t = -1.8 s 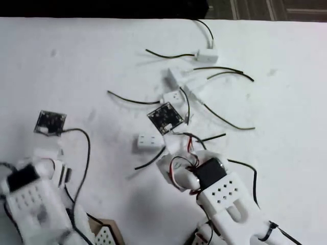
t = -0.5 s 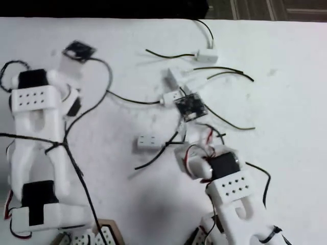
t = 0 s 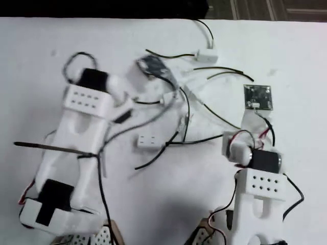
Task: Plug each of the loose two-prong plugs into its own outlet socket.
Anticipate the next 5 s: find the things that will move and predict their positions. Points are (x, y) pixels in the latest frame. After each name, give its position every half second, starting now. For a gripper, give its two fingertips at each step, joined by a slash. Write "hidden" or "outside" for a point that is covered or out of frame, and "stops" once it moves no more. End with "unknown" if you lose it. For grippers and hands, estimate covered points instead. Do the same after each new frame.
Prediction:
white plug with black cord: (106, 133) (129, 136) (151, 139) (165, 140) (164, 141) (163, 141) (163, 143) (163, 141) (166, 130) (175, 113) (173, 103)
left gripper: (110, 111)/(118, 118) (99, 124)/(108, 129) (88, 138)/(99, 140) (82, 154)/(94, 156) (83, 168)/(93, 170) (81, 168)/(91, 171) (77, 168)/(86, 170) (77, 168)/(86, 170) (76, 164)/(85, 166) (73, 149)/(82, 150) (81, 134)/(91, 135)
right gripper: (236, 136)/(227, 136) (222, 138)/(215, 142) (209, 139)/(203, 148) (191, 134)/(188, 147) (175, 123)/(176, 141) (172, 121)/(175, 139) (173, 122)/(176, 136) (177, 128)/(178, 136) (185, 126)/(183, 134) (199, 119)/(191, 124) (199, 115)/(189, 118)

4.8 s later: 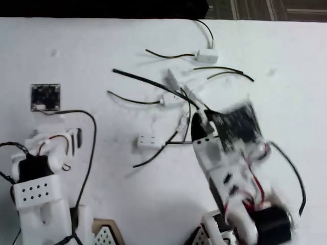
white plug with black cord: (180, 98) (163, 112) (146, 125) (142, 128) (147, 123) (151, 118) (175, 109) (203, 98) (220, 92) (220, 92) (207, 97)
white outlet socket with black cord: (157, 141) (157, 141) (157, 141) (157, 141) (157, 141) (157, 141) (157, 141) (157, 141) (157, 141) (155, 137) (151, 131)
left gripper: (71, 136)/(80, 137) (98, 131)/(108, 132) (125, 125)/(136, 127) (130, 120)/(141, 123) (120, 117)/(130, 118) (109, 113)/(119, 114) (119, 120)/(126, 128) (133, 130)/(138, 147) (146, 134)/(148, 153) (146, 131)/(149, 146) (137, 129)/(144, 141)
right gripper: (207, 111)/(197, 114) (186, 120)/(175, 124) (164, 130)/(154, 134) (158, 130)/(147, 134) (161, 123)/(151, 127) (165, 117)/(154, 121) (186, 110)/(175, 112) (211, 103)/(200, 103) (226, 100)/(215, 97) (226, 100)/(215, 97) (215, 103)/(204, 102)

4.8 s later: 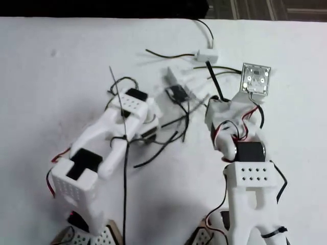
white plug with black cord: (220, 92) (189, 105) (158, 118) (132, 129) (130, 133) (129, 135) (128, 135) (128, 135) (129, 106) (130, 76) (130, 76)
white outlet socket with black cord: (152, 130) (150, 133) (149, 137) (149, 139) (151, 137) (152, 136) (152, 136) (151, 132) (152, 109) (153, 86) (149, 82)
left gripper: (145, 126)/(150, 139) (125, 134)/(134, 143) (106, 142)/(117, 147) (90, 148)/(103, 151) (88, 150)/(100, 153) stops
right gripper: (226, 100)/(215, 97) (198, 109)/(188, 110) (171, 118)/(161, 122) (147, 127)/(139, 133) (143, 130)/(135, 137) (140, 132)/(132, 139) (140, 132)/(132, 139) (139, 131)/(132, 138) (139, 104)/(132, 111) (139, 77)/(132, 83) (144, 75)/(137, 82)

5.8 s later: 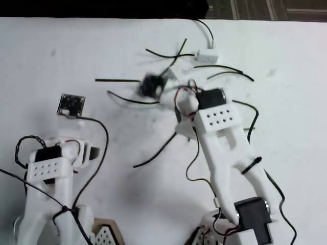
white plug with black cord: (169, 140) (170, 140) (163, 131) (156, 128) (144, 134) (132, 146) (133, 151) (139, 157) (143, 154) (151, 148) (157, 143)
left gripper: (87, 152)/(99, 154) (87, 152)/(99, 154) (87, 152)/(99, 154) (87, 152)/(99, 154) (87, 152)/(99, 154) (87, 152)/(99, 154) (87, 152)/(99, 154) (87, 152)/(99, 154) (87, 152)/(99, 154) (81, 149)/(93, 150) (71, 146)/(85, 146)
right gripper: (182, 116)/(181, 132) (180, 120)/(184, 133) (175, 119)/(177, 128) (169, 120)/(171, 128) (156, 129)/(155, 137) (141, 145)/(138, 152) (145, 152)/(142, 160) (156, 163)/(153, 170) (158, 157)/(155, 164) (163, 148)/(159, 155) (168, 142)/(163, 150)

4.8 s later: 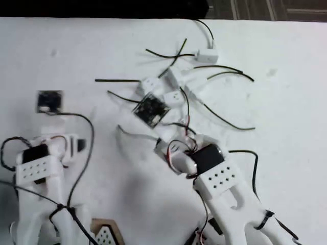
white plug with black cord: (156, 140) (158, 148) (160, 155) (160, 157) (160, 157) (159, 156) (156, 154) (159, 132) (168, 114) (205, 107) (241, 100)
left gripper: (72, 144)/(85, 145) (70, 148)/(84, 148) (67, 151)/(83, 151) (67, 155)/(82, 154) (67, 158)/(82, 158) (67, 160)/(82, 160) (67, 160)/(82, 160) (66, 156)/(81, 156) (72, 149)/(85, 150) (104, 125)/(115, 135) (135, 101)/(144, 119)
right gripper: (166, 139)/(160, 145) (172, 147)/(167, 157) (178, 156)/(173, 168) (176, 157)/(173, 170) (173, 156)/(170, 169) (172, 156)/(168, 167) (171, 156)/(168, 164) (176, 145)/(172, 152) (187, 135)/(180, 140) (215, 128)/(206, 129) (243, 121)/(232, 118)

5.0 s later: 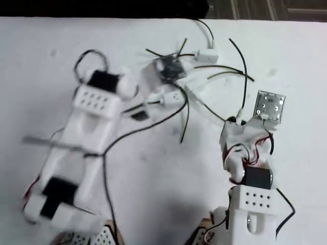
white outlet socket with black cord: (166, 99) (166, 99) (166, 99) (160, 98) (151, 99) (127, 119) (110, 140) (110, 141) (118, 143) (123, 144) (123, 144)
left gripper: (135, 101)/(144, 119) (154, 92)/(160, 111) (160, 94)/(164, 108) (154, 93)/(157, 106) (145, 95)/(150, 106) (123, 113)/(131, 123) (110, 129)/(123, 139) (96, 119)/(108, 127) (106, 122)/(119, 132) (117, 132)/(130, 144) (118, 138)/(131, 154)

